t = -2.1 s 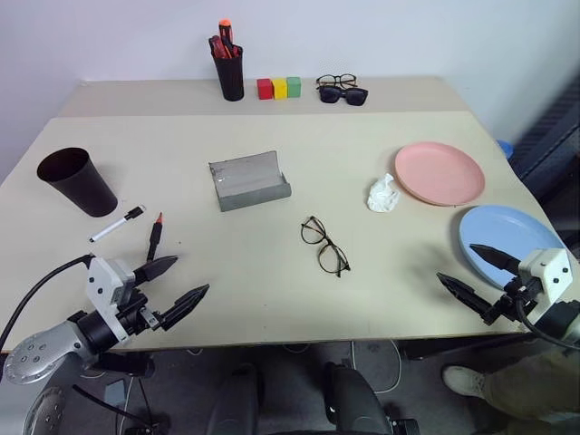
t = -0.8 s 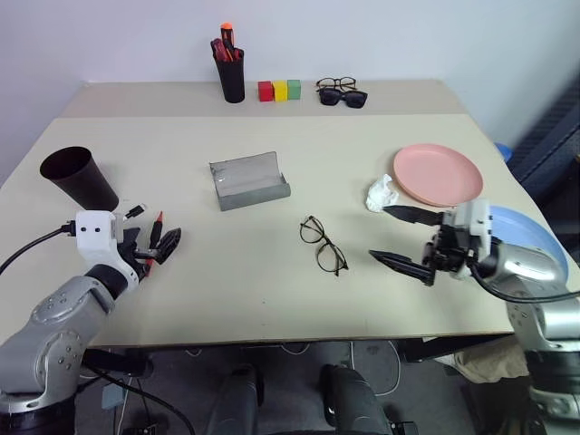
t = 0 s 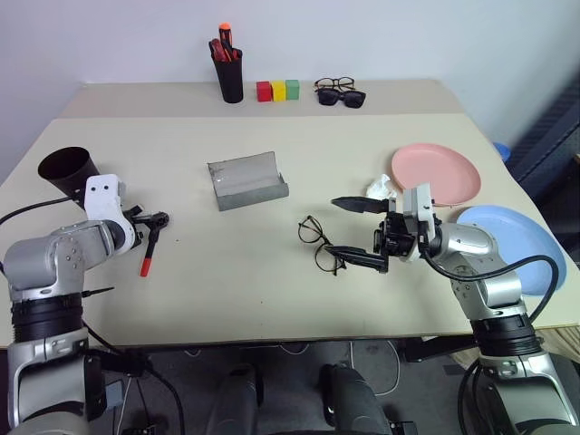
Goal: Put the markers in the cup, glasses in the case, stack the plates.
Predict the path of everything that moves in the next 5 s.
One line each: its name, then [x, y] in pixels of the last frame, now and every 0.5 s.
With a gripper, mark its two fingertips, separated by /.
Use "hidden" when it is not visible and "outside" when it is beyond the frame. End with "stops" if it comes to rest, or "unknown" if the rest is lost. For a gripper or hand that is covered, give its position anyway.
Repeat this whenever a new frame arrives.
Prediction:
red and black marker: [152, 245] [160, 213] hidden hidden [30, 128] [52, 135] hidden [48, 171] [50, 168] stops
white marker with black cap: hidden hidden hidden [117, 221] [116, 221] [115, 222] [117, 221] [105, 227] [107, 225] [106, 225] [111, 226]
left gripper: [132, 212]/[168, 217] [156, 193]/[166, 193] [103, 147]/[113, 146] [2, 107]/[13, 105] [22, 107]/[33, 106] [43, 115]/[54, 114] [60, 97]/[107, 101] [127, 159]/[153, 184] [120, 196]/[143, 218] [118, 197]/[139, 216] [130, 210]/[141, 219]
right gripper: [331, 201]/[324, 247] [331, 199]/[324, 245] [327, 194]/[319, 240] [321, 188]/[312, 233] [324, 189]/[313, 232] [325, 189]/[314, 231] [326, 187]/[315, 229] [326, 184]/[314, 227] [322, 187]/[309, 231] [313, 196]/[306, 244] [309, 203]/[303, 250]

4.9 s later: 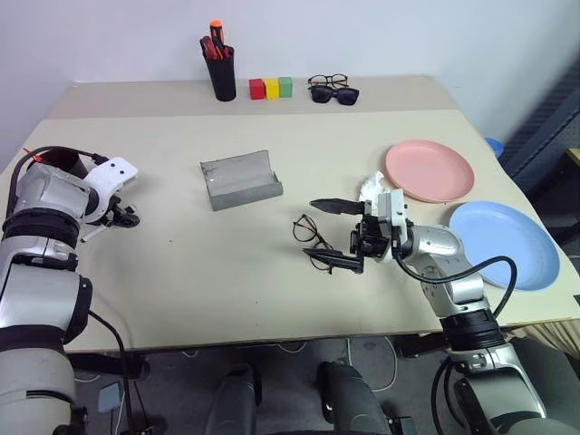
red and black marker: [51, 168] [54, 167] hidden [58, 164] hidden hidden hidden [49, 169] [57, 165] [55, 166] [64, 162]
white marker with black cap: [108, 225] [125, 232] hidden hidden hidden hidden hidden hidden hidden hidden hidden
gray glasses case: [241, 181] [243, 180] [240, 181] [246, 180] [244, 180] [244, 180] [244, 181] [241, 181] [247, 185] [253, 210] [258, 233]
left gripper: [127, 209]/[139, 220] [141, 210]/[151, 216] [43, 56]/[54, 54] [2, 143]/[11, 140] [17, 156]/[47, 148] [25, 163]/[80, 150] [70, 156]/[109, 151] [183, 171]/[208, 189] [238, 196]/[250, 217] [242, 229]/[247, 239] [244, 253]/[246, 262]
right gripper: [309, 203]/[303, 250] [310, 202]/[303, 249] [296, 185]/[285, 228] [286, 176]/[275, 219] [289, 175]/[277, 218] [293, 174]/[280, 216] [309, 183]/[295, 224] [348, 206]/[329, 245] [371, 215]/[348, 252] [379, 214]/[353, 250] [385, 219]/[358, 253]

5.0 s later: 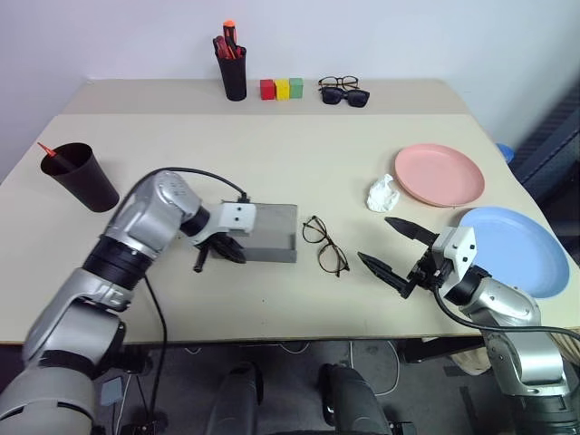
red and black marker: [64, 162] [57, 165] [62, 164] [62, 164] [63, 164] [61, 164] [59, 165] [59, 165] [59, 165] [46, 170] [44, 171]
gray glasses case: [257, 233] [268, 230] [263, 230] [263, 230] [264, 229] [265, 224] [265, 222] [265, 222] [265, 222] [258, 223] [257, 223]
round thin-framed eyeglasses: [325, 246] [345, 248] [353, 249] [353, 249] [353, 249] [353, 249] [351, 249] [345, 253] [342, 247] [283, 189] [261, 196]
blue plate: [513, 252] [508, 249] [510, 250] [510, 250] [510, 250] [510, 250] [509, 249] [508, 249] [508, 249] [501, 244] [499, 243]
crumpled white tissue: [382, 195] [377, 193] [380, 194] [380, 194] [380, 194] [380, 194] [379, 194] [379, 194] [379, 194] [371, 191] [371, 191]
left gripper: [243, 253]/[246, 262] [255, 250]/[258, 259] [250, 251]/[253, 260] [251, 251]/[254, 261] [253, 248]/[257, 260] [259, 223]/[264, 253] [250, 239]/[251, 278] [238, 247]/[241, 288] [223, 242]/[228, 281] [203, 264]/[207, 302] [194, 271]/[200, 310]
right gripper: [384, 218]/[358, 253] [391, 223]/[363, 256] [398, 229]/[371, 262] [431, 252]/[404, 287] [421, 244]/[397, 282] [385, 250]/[368, 281] [363, 246]/[348, 269] [345, 246]/[339, 258] [342, 241]/[340, 246] [286, 188]/[284, 194] [262, 196]/[261, 201]

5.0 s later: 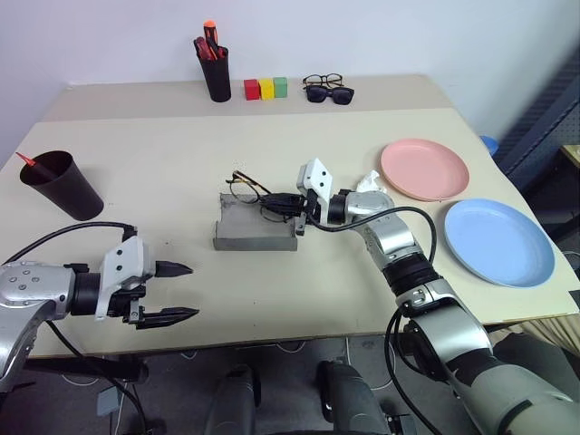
red and black marker: [43, 171] [53, 167] [62, 163] [56, 166] [57, 165] [59, 165] [59, 169] [59, 169] [59, 169] [57, 169] [50, 171]
gray glasses case: [257, 223] [262, 222] [266, 222] [263, 223] [266, 227] [268, 248] [266, 251] stops
round thin-framed eyeglasses: [260, 197] [263, 214] [266, 232] [264, 232] [266, 232] hidden hidden hidden hidden hidden hidden
blue plate: [499, 243] [506, 247] [512, 251] [507, 248] [508, 249] [508, 249] [506, 247] [506, 244] [494, 211] [469, 152] [432, 160]
left gripper: [194, 271]/[199, 311] [187, 222]/[200, 253] [179, 173]/[200, 196] [227, 174]/[230, 179] [258, 194]/[262, 199] [257, 225]/[260, 230] [321, 235]/[320, 253] [327, 223]/[330, 260] [325, 214]/[332, 253] [316, 203]/[327, 239] [301, 202]/[316, 237]
right gripper: [261, 197]/[259, 202] [300, 186]/[290, 207] [340, 175]/[322, 212] [406, 244]/[385, 281] [416, 249]/[391, 288] [449, 229]/[411, 254] [477, 245]/[437, 257] [467, 245]/[453, 250] [458, 212]/[450, 215] [436, 155]/[428, 159] [413, 146]/[399, 156]

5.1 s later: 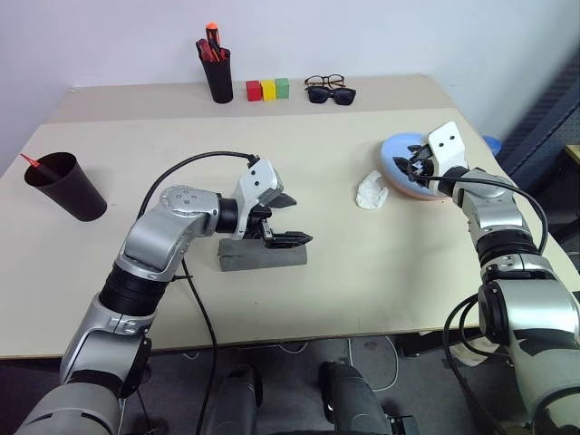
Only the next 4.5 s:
crumpled white tissue: [372, 191] [370, 191] [372, 191] [371, 190] [383, 182] [400, 176] [413, 171] [416, 173] stops
left gripper: [297, 203]/[314, 237] [285, 198]/[304, 230] [248, 188]/[272, 216] [242, 192]/[266, 219] [250, 189]/[275, 214] [259, 181]/[286, 206] [262, 174]/[291, 198] [234, 181]/[266, 201] [204, 203]/[237, 222] [196, 219]/[229, 239]
right gripper: [408, 147]/[393, 158] [396, 139]/[364, 159] [378, 179]/[348, 193] [369, 184]/[357, 191] [387, 164]/[369, 171] [410, 142]/[385, 150] [427, 137]/[395, 147] [435, 190]/[399, 207] [455, 217]/[419, 237] [459, 223]/[422, 242]

